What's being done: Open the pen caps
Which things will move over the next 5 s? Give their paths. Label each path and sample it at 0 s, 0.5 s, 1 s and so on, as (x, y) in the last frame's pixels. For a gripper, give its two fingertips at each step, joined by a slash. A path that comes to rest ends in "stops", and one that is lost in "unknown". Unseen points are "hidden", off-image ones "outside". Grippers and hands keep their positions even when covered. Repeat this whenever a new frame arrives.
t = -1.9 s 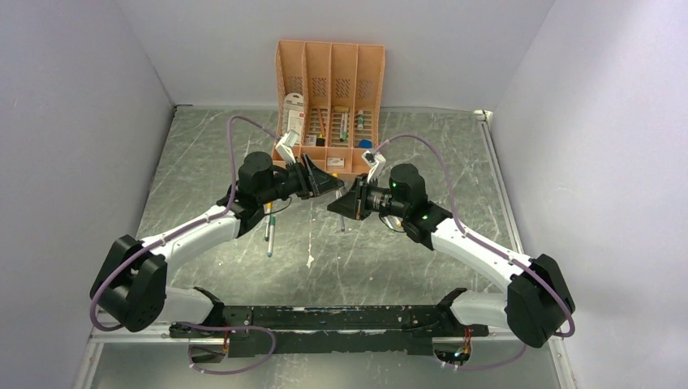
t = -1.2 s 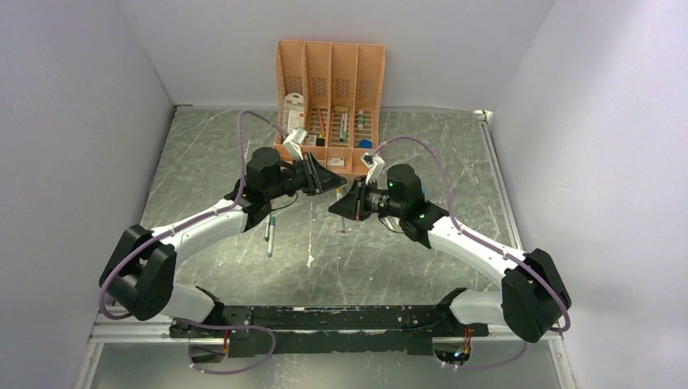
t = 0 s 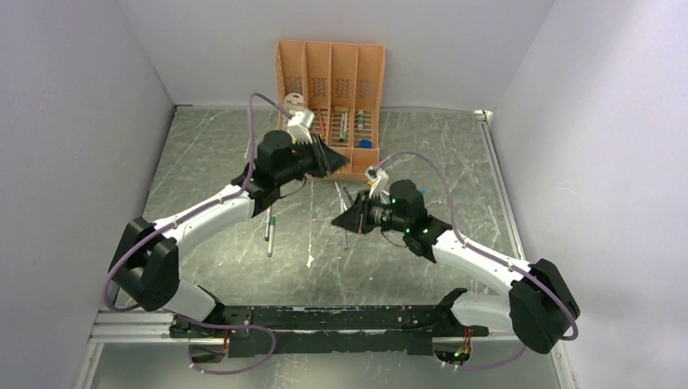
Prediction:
white pen with purple end: (344, 227) (347, 242) (352, 223) (357, 204) (348, 208) (339, 211) (334, 212) stops
yellow pen cap: (346, 162) hidden hidden hidden hidden hidden hidden (260, 197) stops
robot's left gripper: (345, 159)/(348, 159) (321, 131)/(325, 131) (300, 175)/(303, 175) (297, 180)/(300, 180) (297, 182)/(301, 181) (297, 184)/(300, 183) (271, 189)/(274, 188) (261, 190)/(265, 189) (258, 195)/(262, 194) (255, 196)/(263, 195) (253, 192)/(263, 190)
robot's right gripper: (333, 221)/(335, 220) (337, 240)/(340, 239) (352, 202)/(355, 202) (352, 201)/(355, 200) (348, 201)/(353, 200) (344, 199)/(351, 198) (345, 199)/(354, 197) (345, 205)/(355, 203) stops

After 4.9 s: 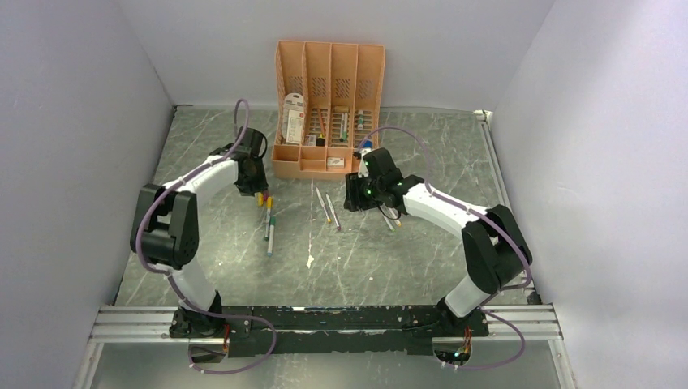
white pen with green end: (268, 221) (268, 221) (268, 221) (268, 221) (269, 216) (271, 206) (286, 195) (321, 194) (335, 193) (338, 195) (339, 198)
yellow pen cap: (269, 203) (269, 203) (269, 203) hidden hidden hidden (287, 170) (321, 168) (335, 167) (337, 168) hidden
robot's left gripper: (254, 194)/(263, 192) (262, 194)/(273, 193) (264, 206)/(273, 205) (265, 211)/(274, 210) (269, 210)/(272, 210) (267, 204)/(270, 204) (288, 179)/(290, 178) (324, 180)/(326, 180) (337, 178)/(338, 178) (339, 180)/(342, 179) (337, 180)/(345, 179)
robot's right gripper: (345, 205)/(358, 203) (348, 210)/(361, 207) (348, 212)/(361, 209) (348, 214)/(361, 211) (348, 216)/(362, 213) (348, 216)/(361, 213) (334, 214)/(350, 209) (326, 203)/(337, 197) (327, 199)/(334, 196) stops

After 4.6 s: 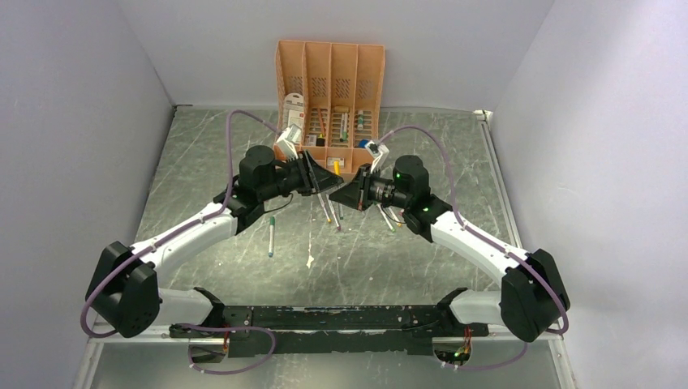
white pen with green end: (339, 196) (339, 199) (339, 202) (339, 203) (339, 203) (338, 210) (338, 236) (345, 205) (342, 206) stops
robot's left gripper: (338, 180)/(343, 180) (338, 179)/(346, 178) (342, 173)/(345, 173) (343, 175)/(345, 174) (343, 176)/(345, 176) (340, 166)/(343, 166) (321, 141)/(324, 140) (300, 175)/(303, 175) (298, 181)/(300, 181) (297, 183)/(300, 182) (292, 187)/(295, 187)
robot's right gripper: (331, 195)/(332, 195) (331, 198)/(332, 197) (330, 201)/(332, 201) (329, 202)/(333, 201) (332, 203)/(334, 202) (330, 213)/(331, 213) (334, 244)/(335, 243) (343, 206)/(346, 206) (339, 206)/(341, 205) (336, 209)/(342, 208) (337, 203)/(348, 200)

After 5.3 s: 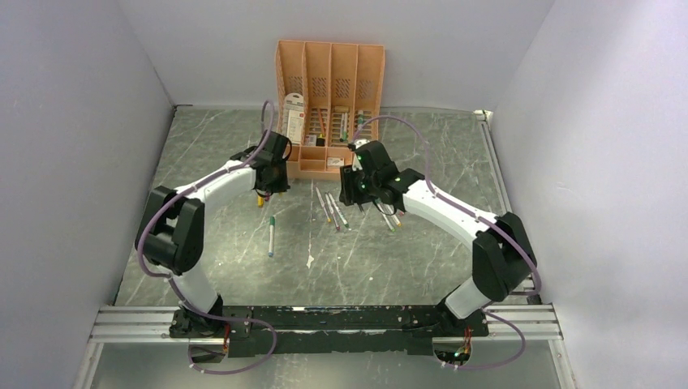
white marker with light blue end: (271, 239) (271, 239) (271, 239) (271, 239) (271, 239) (271, 239) (271, 239) (271, 239) (271, 239) (276, 237) (286, 230)
robot's left gripper: (281, 190)/(284, 190) (274, 194)/(277, 194) (271, 194)/(275, 194) (269, 194)/(277, 194) (268, 183)/(277, 183) (261, 202)/(277, 200) (260, 216)/(281, 214) (262, 221)/(278, 219) (268, 227)/(280, 226) (274, 227)/(275, 227) (291, 217)/(292, 217)
robot's right gripper: (341, 198)/(353, 195) (341, 207)/(354, 204) (340, 208)/(354, 205) (339, 209)/(353, 205) (338, 210)/(354, 206) (341, 216)/(357, 212) stops

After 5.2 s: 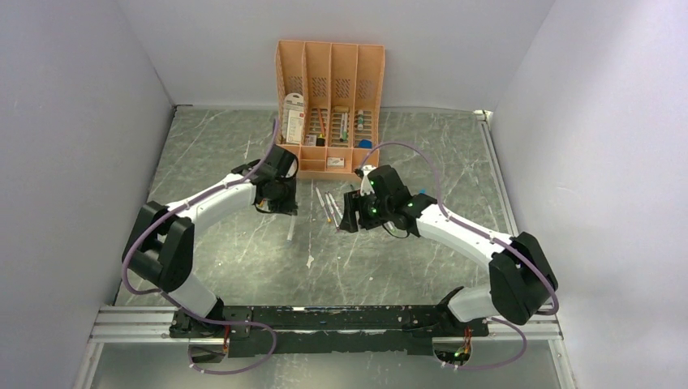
white marker with light blue end: (291, 225) (304, 211) (314, 224) (319, 219) (323, 214) (330, 217) (335, 219) (333, 226) (334, 232) (334, 236) (334, 238)
green marker cap: hidden hidden hidden (325, 198) (326, 191) (333, 193) (336, 196) (334, 204) (334, 210) (334, 212) hidden
robot's left gripper: (295, 213)/(296, 213) (309, 200)/(309, 200) (319, 214)/(320, 214) (323, 207)/(324, 207) (326, 199)/(326, 199) (332, 203)/(333, 203) (337, 205)/(337, 205) (333, 205)/(341, 204) (336, 202)/(341, 202) (338, 206)/(343, 206) (341, 210)/(343, 210)
robot's right gripper: (341, 226)/(358, 221) (343, 235)/(359, 231) (341, 239)/(355, 235) (342, 257)/(353, 254) (340, 242)/(350, 239) (328, 219)/(337, 216) (327, 222)/(329, 222) (325, 230)/(327, 229) (326, 236)/(329, 235) stops

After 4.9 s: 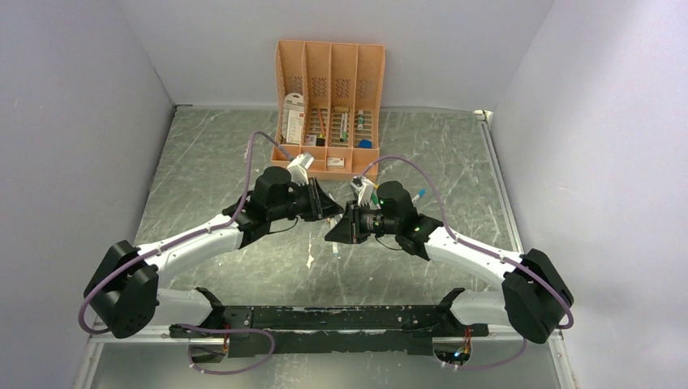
white marker with light blue end: (334, 237) (334, 238) (334, 239) (337, 245) (342, 259) (336, 226) (334, 211) (344, 210) (352, 208) hidden hidden
robot's left gripper: (341, 210)/(343, 210) (341, 212)/(344, 212) (341, 214)/(343, 213) (344, 204)/(347, 204) (316, 153)/(319, 152) (298, 197)/(301, 196) (295, 202)/(298, 202) (295, 203)/(298, 202) (296, 206)/(299, 205) (291, 195)/(294, 195) (281, 195)/(284, 195)
robot's right gripper: (326, 237)/(328, 236) (325, 237)/(330, 235) (329, 235)/(330, 235) (332, 230)/(333, 230) (336, 254)/(337, 254) (331, 218)/(333, 217) (331, 208)/(334, 207) (332, 208)/(338, 206) (331, 205)/(340, 201) (342, 215)/(353, 211) (342, 219)/(353, 215)

